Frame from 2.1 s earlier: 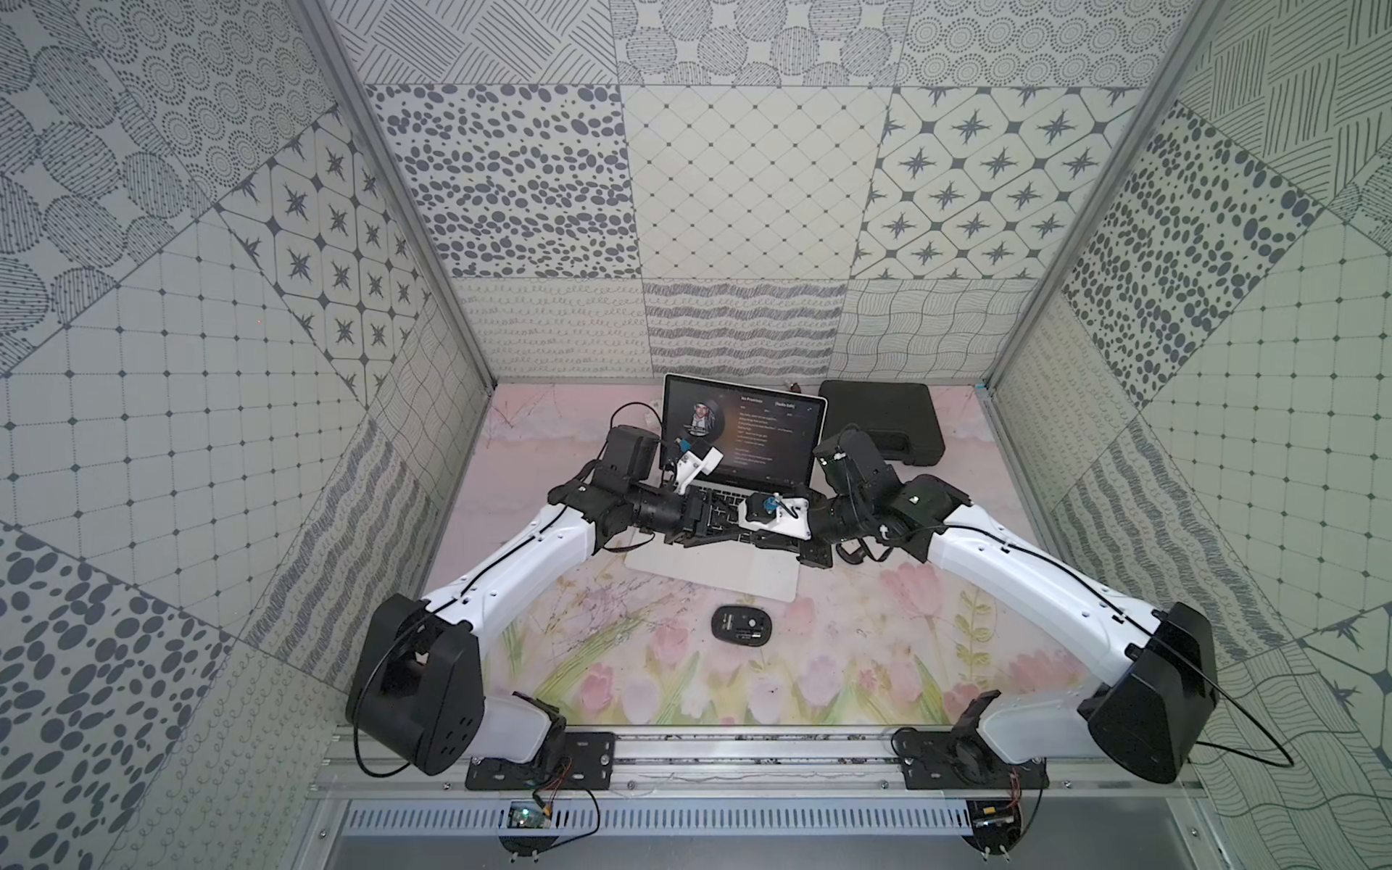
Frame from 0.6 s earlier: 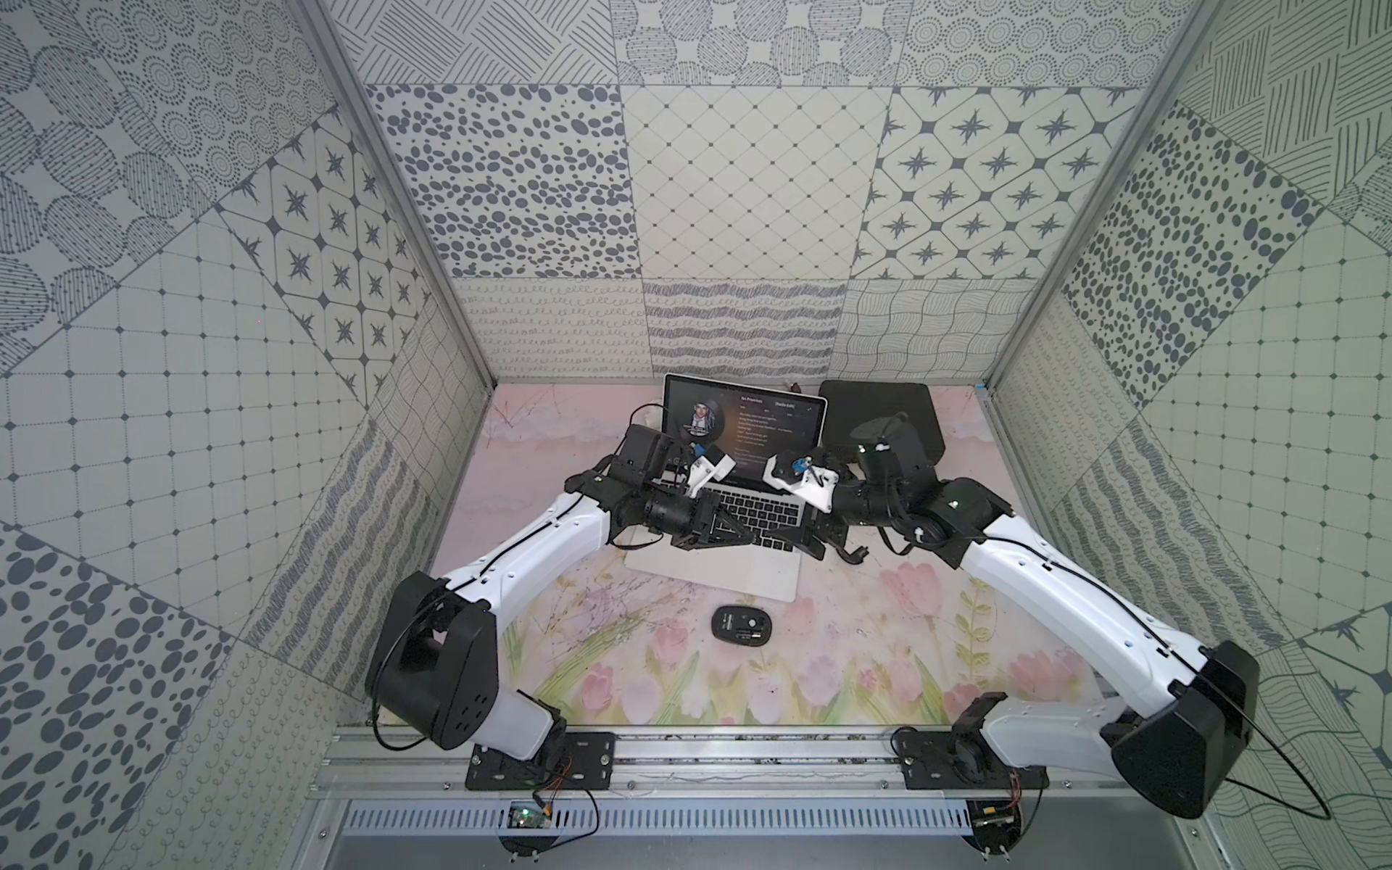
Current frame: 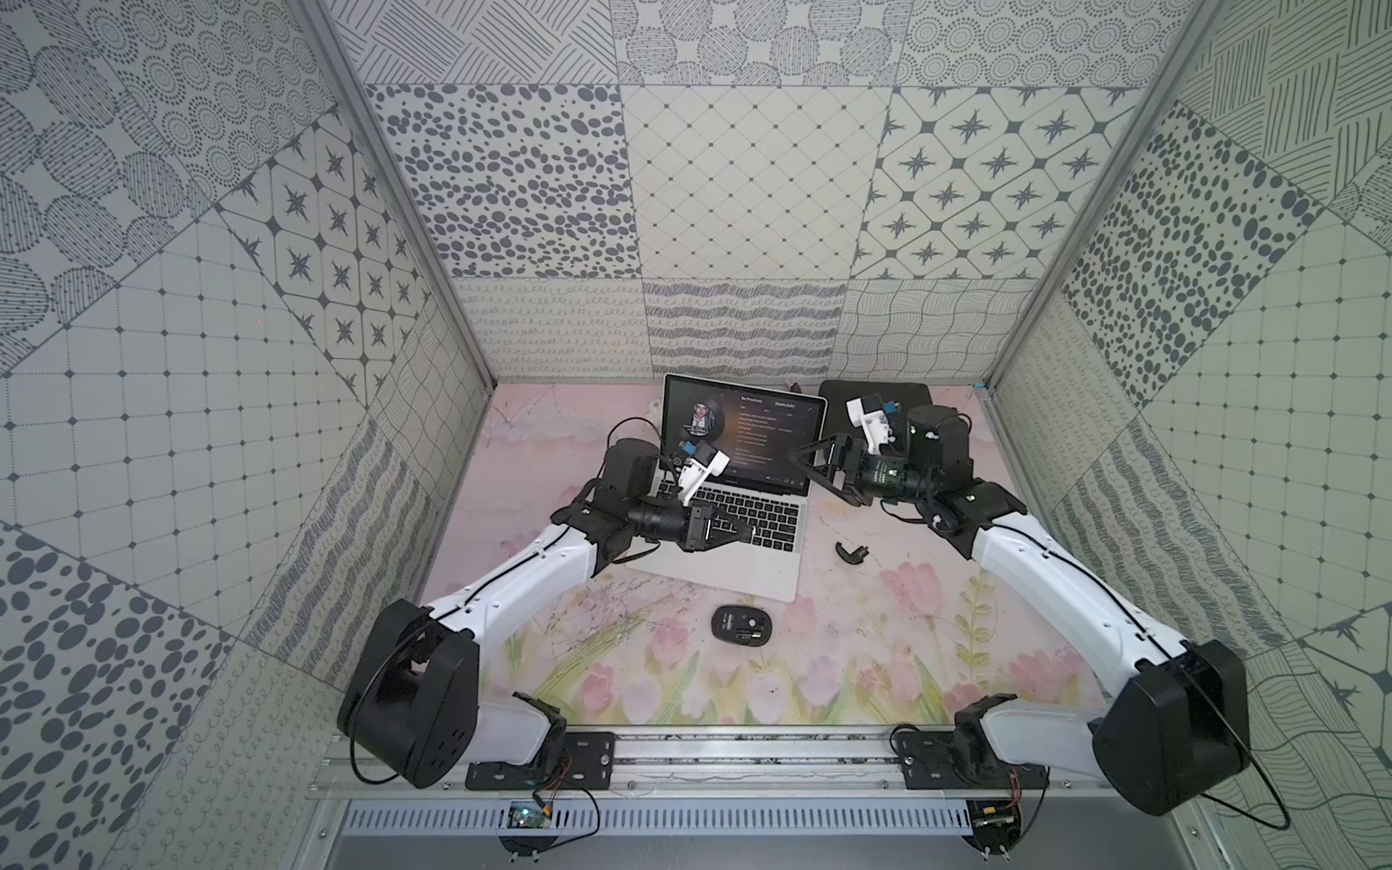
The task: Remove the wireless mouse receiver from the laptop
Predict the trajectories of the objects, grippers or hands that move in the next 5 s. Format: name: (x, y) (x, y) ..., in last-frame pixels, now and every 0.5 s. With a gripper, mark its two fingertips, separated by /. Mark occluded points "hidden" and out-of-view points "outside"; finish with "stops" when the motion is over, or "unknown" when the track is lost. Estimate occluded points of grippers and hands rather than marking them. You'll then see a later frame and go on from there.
robot's left gripper: (750, 532)/(750, 532) (752, 513)/(752, 514) (747, 526)/(747, 527) (743, 534)/(743, 535) (742, 535)/(742, 537) (741, 537)/(741, 538) (741, 536)/(741, 539) (733, 506)/(730, 550) (711, 538)/(732, 537) (684, 609)/(721, 587) (685, 615)/(723, 591)
robot's right gripper: (789, 456)/(807, 474) (776, 494)/(780, 524) (752, 510)/(754, 533) (750, 519)/(751, 537) (747, 528)/(749, 543) (745, 531)/(746, 542) (746, 533)/(747, 541) (756, 525)/(757, 532) (788, 554)/(794, 555) (794, 587)/(800, 582) (784, 595)/(789, 588)

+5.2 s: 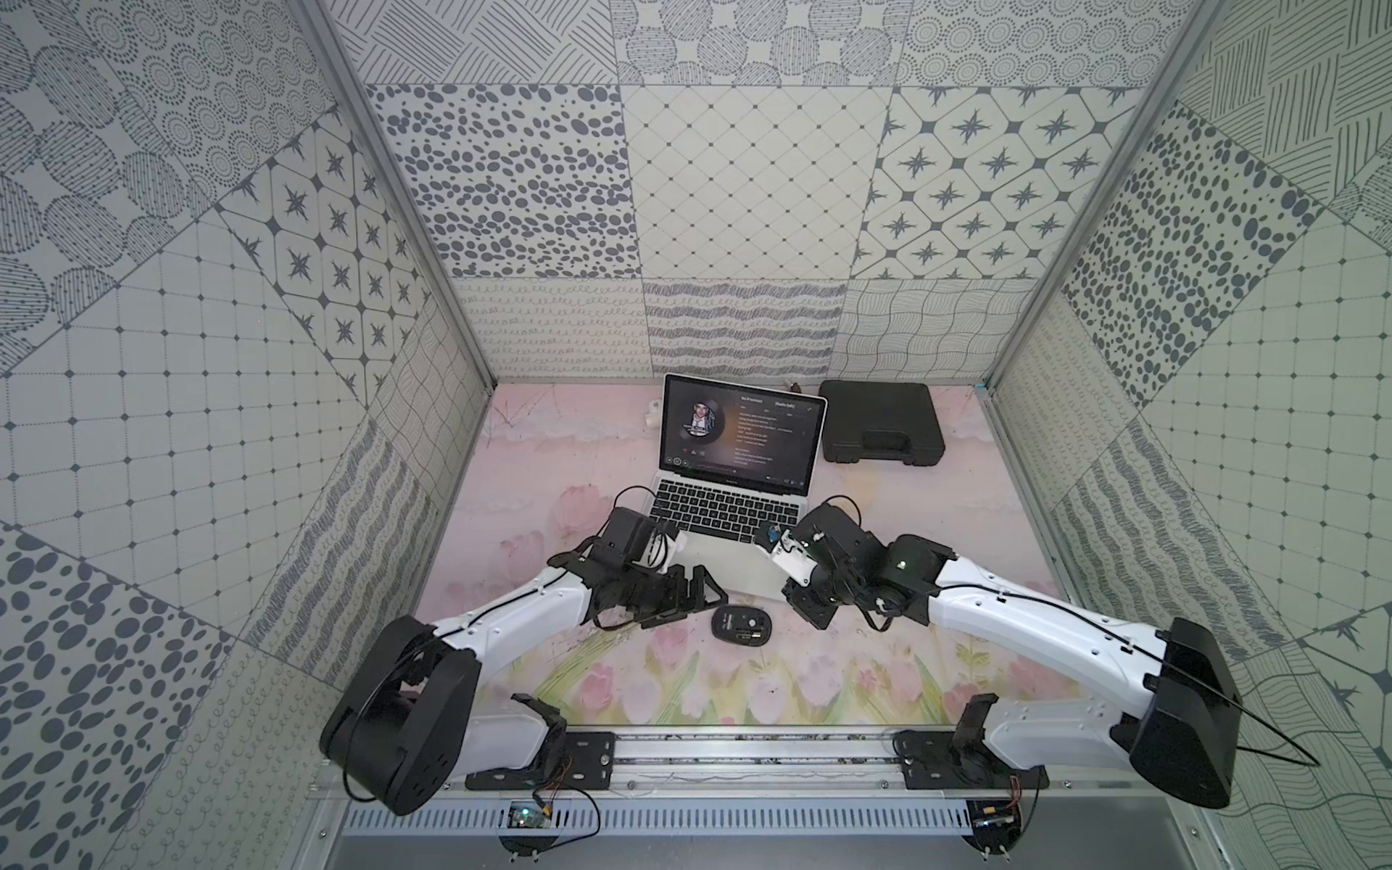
robot's left gripper: (686, 613)/(725, 600) (685, 548)/(728, 553) (693, 584)/(711, 626) (712, 615)/(709, 657) (727, 598)/(721, 645) (732, 592)/(720, 643) (729, 602)/(714, 650) (729, 598)/(715, 645) (731, 604)/(717, 645) (730, 605)/(721, 637) (731, 600)/(723, 632)
robot's right gripper: (786, 591)/(790, 584) (788, 570)/(794, 563) stops

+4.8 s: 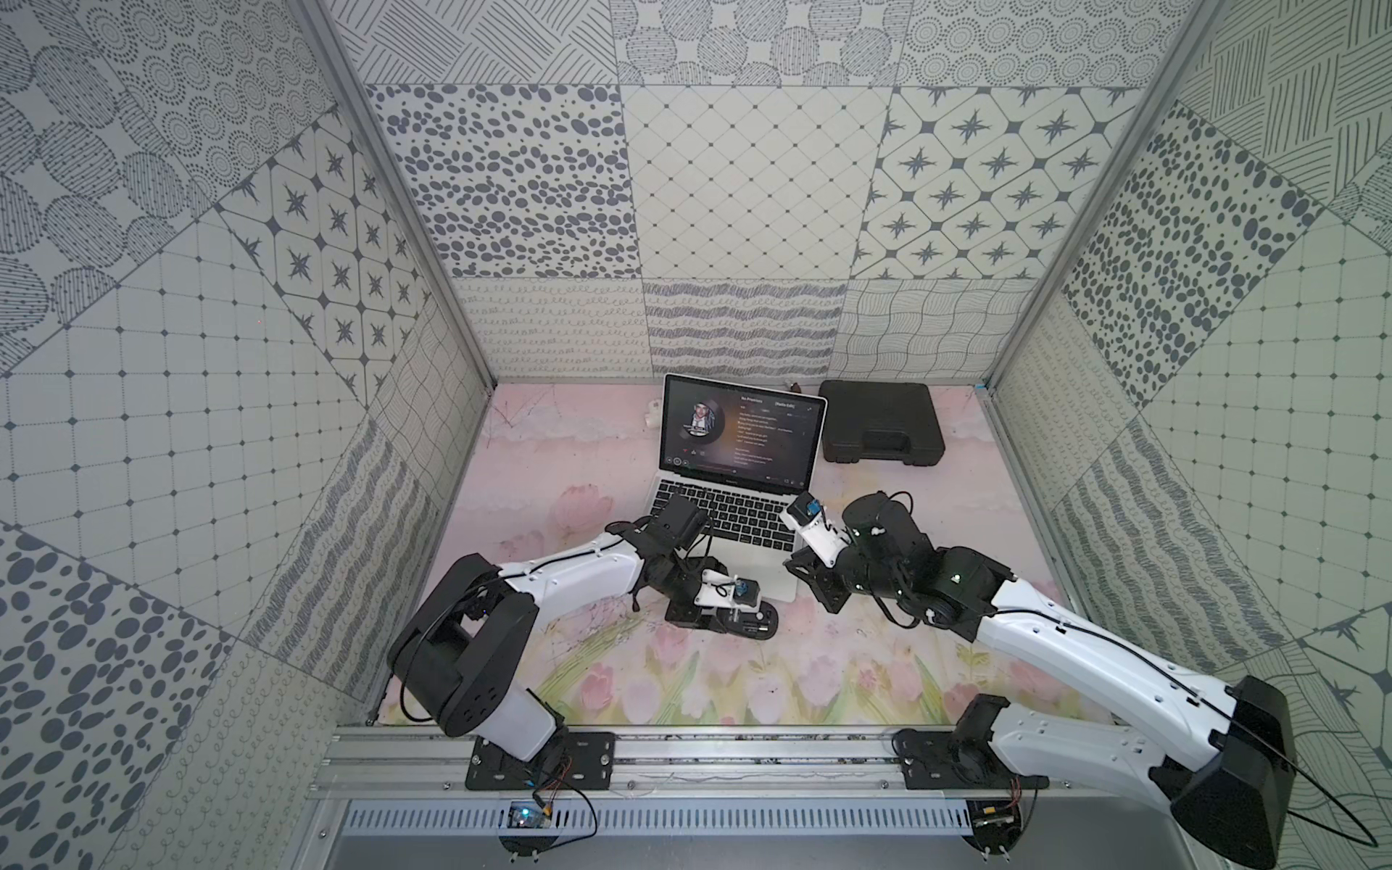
robot's left gripper: (732, 599)/(724, 631) (732, 604)/(725, 636) (739, 612)/(737, 646) (745, 603)/(747, 636) stops
robot's right gripper: (789, 565)/(794, 559) (786, 567)/(793, 566) (796, 588)/(800, 594) (805, 606)/(809, 614) (809, 601)/(812, 609) (796, 600)/(798, 608) stops

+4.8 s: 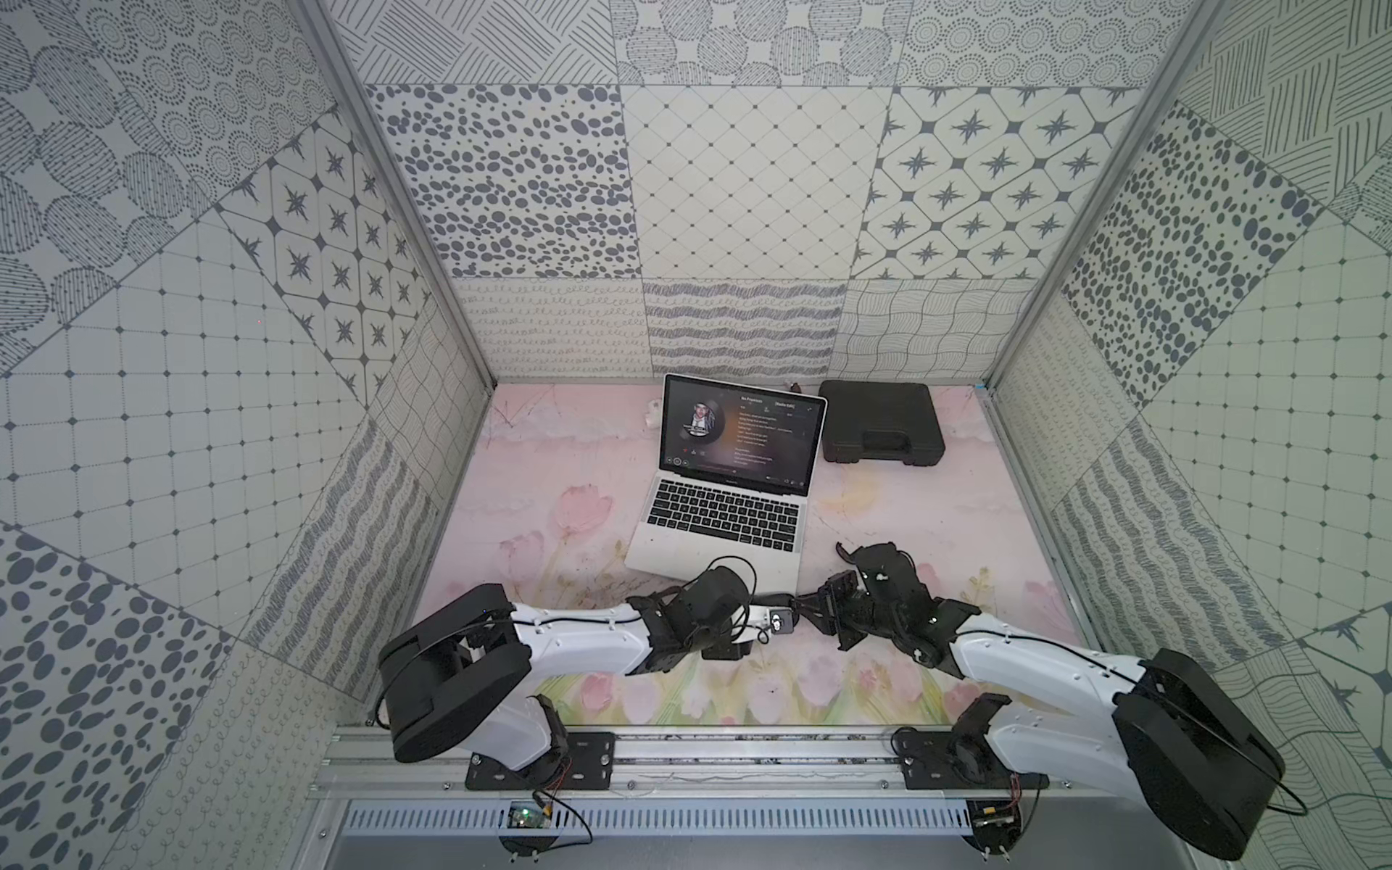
robot's right gripper: (798, 599)/(800, 607) (798, 599)/(800, 608) (796, 603)/(798, 612) (790, 600)/(792, 608) (787, 599)/(789, 607) (784, 598)/(786, 606) (783, 599)/(785, 607) (780, 596)/(783, 605) (770, 599)/(781, 626) (772, 592)/(786, 625) (792, 563)/(804, 597)

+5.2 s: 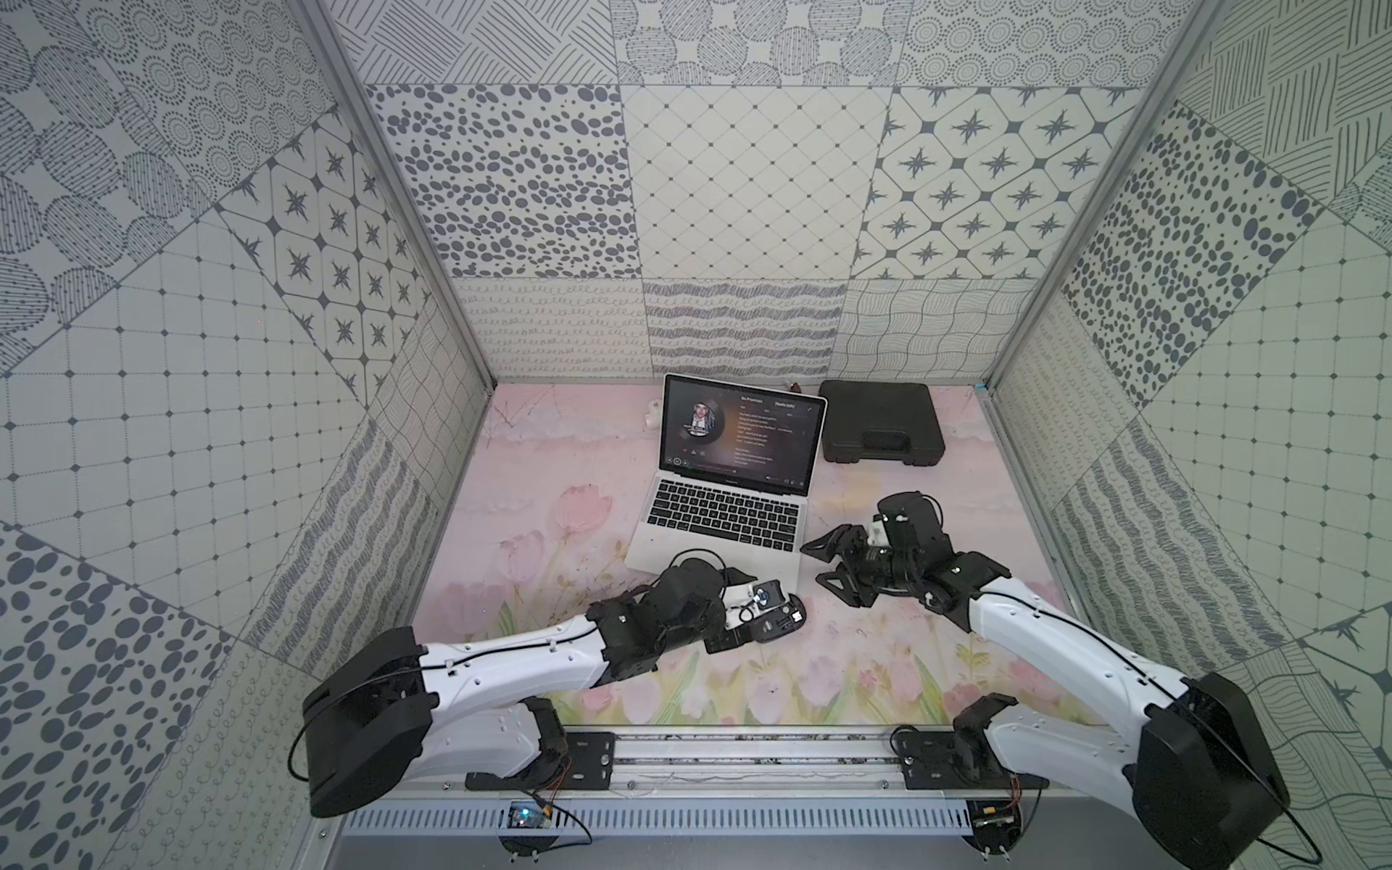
robot's left gripper: (754, 580)/(766, 616) (749, 581)/(782, 633) (720, 606)/(760, 647) (694, 595)/(741, 626) (685, 596)/(732, 624) (682, 594)/(729, 621) (681, 592)/(729, 618) (686, 593)/(733, 621) (701, 588)/(744, 623) stops
robot's right gripper: (804, 547)/(818, 577) (827, 555)/(850, 568) (810, 603)/(833, 601) (790, 612)/(814, 604) (784, 615)/(806, 608) (785, 619)/(804, 612) (789, 618)/(800, 614) (791, 588)/(803, 587) (780, 626)/(799, 622) (790, 619)/(808, 614) (794, 613)/(804, 609)

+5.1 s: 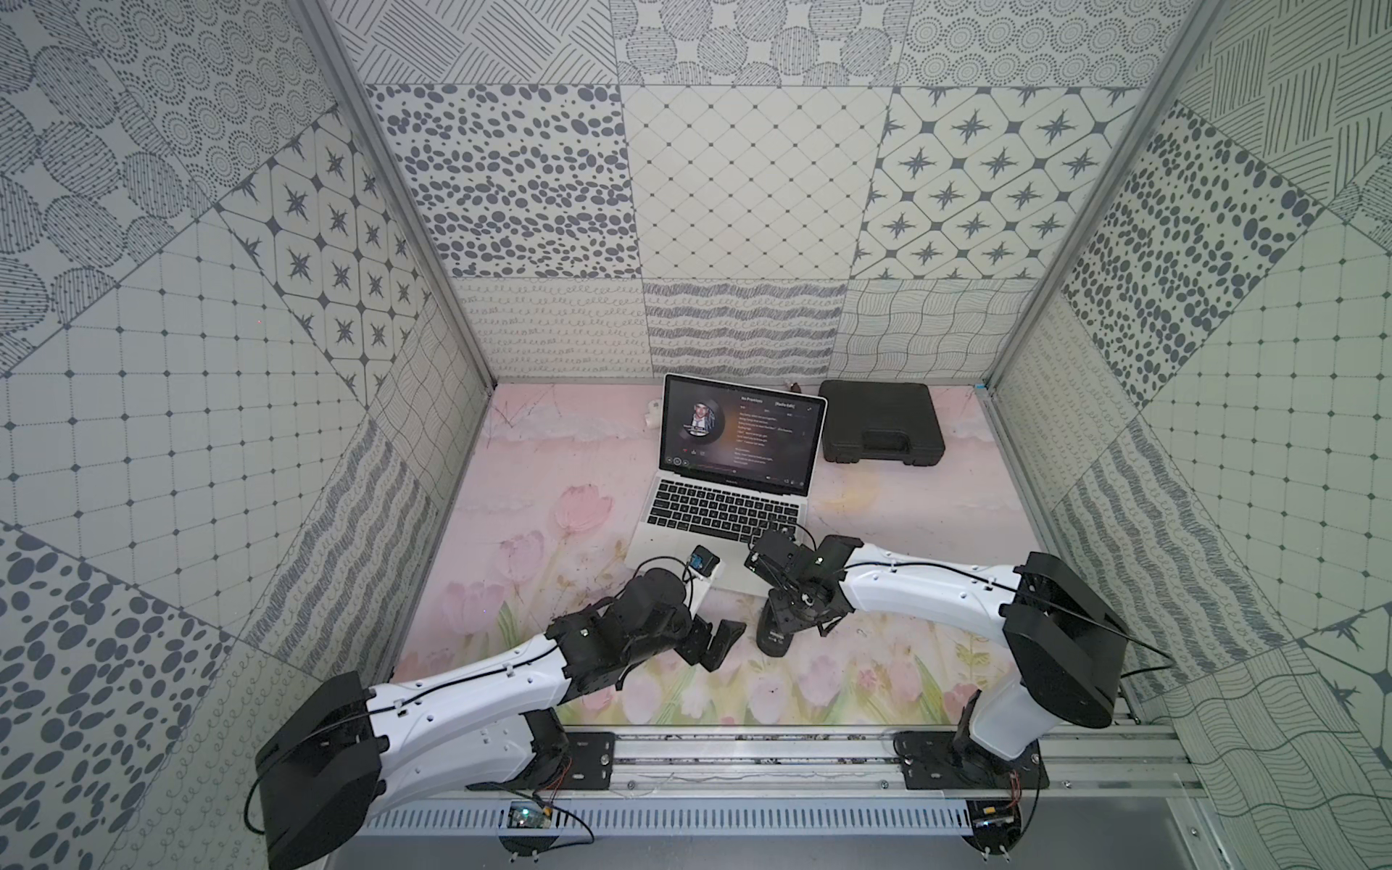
robot's left gripper: (699, 591)/(742, 626) (701, 589)/(743, 625) (735, 568)/(772, 611) (747, 556)/(778, 597) (765, 561)/(784, 592) (784, 569)/(792, 586) (784, 572)/(791, 590) (785, 578)/(786, 580) (782, 563)/(783, 565) (786, 540)/(787, 542) (784, 567)/(785, 568)
robot's right gripper: (794, 612)/(805, 608) (807, 578)/(817, 579) (778, 592)/(782, 600) (776, 584)/(779, 593) (776, 579)/(779, 588) (777, 576)/(779, 585) (777, 576)/(779, 585) (778, 566)/(782, 584) (796, 536)/(803, 559) (804, 576)/(814, 566) (803, 605)/(816, 568)

